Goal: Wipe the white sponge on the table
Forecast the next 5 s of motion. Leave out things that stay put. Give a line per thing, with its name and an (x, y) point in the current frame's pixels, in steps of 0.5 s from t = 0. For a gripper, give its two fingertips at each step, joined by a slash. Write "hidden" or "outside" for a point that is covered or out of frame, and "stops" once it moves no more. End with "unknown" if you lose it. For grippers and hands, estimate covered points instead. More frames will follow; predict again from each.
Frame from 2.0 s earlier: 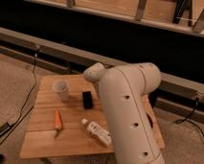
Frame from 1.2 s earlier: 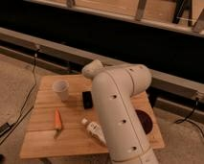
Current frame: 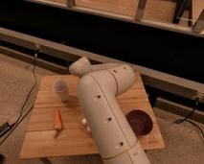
robot's right gripper: (100, 102)/(100, 102) (98, 109)/(99, 108) (103, 113)/(104, 112) (111, 113)/(112, 112) (117, 110)/(118, 109) (115, 103)/(116, 102) (107, 100)/(108, 99) (100, 103)/(101, 103) (97, 109)/(98, 108) (105, 115)/(106, 114) (115, 115)/(116, 114)

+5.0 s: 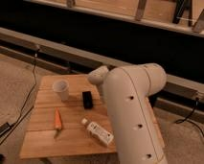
robot's right gripper: (115, 115)/(116, 114) (121, 111)/(122, 110) (118, 106)/(119, 106) (110, 104)/(111, 103) (103, 104)/(104, 103) (97, 109)/(98, 109) (98, 116)/(99, 115) (104, 117)/(105, 116) (106, 113)/(107, 112) (104, 108)/(106, 107) (103, 108)/(106, 107)

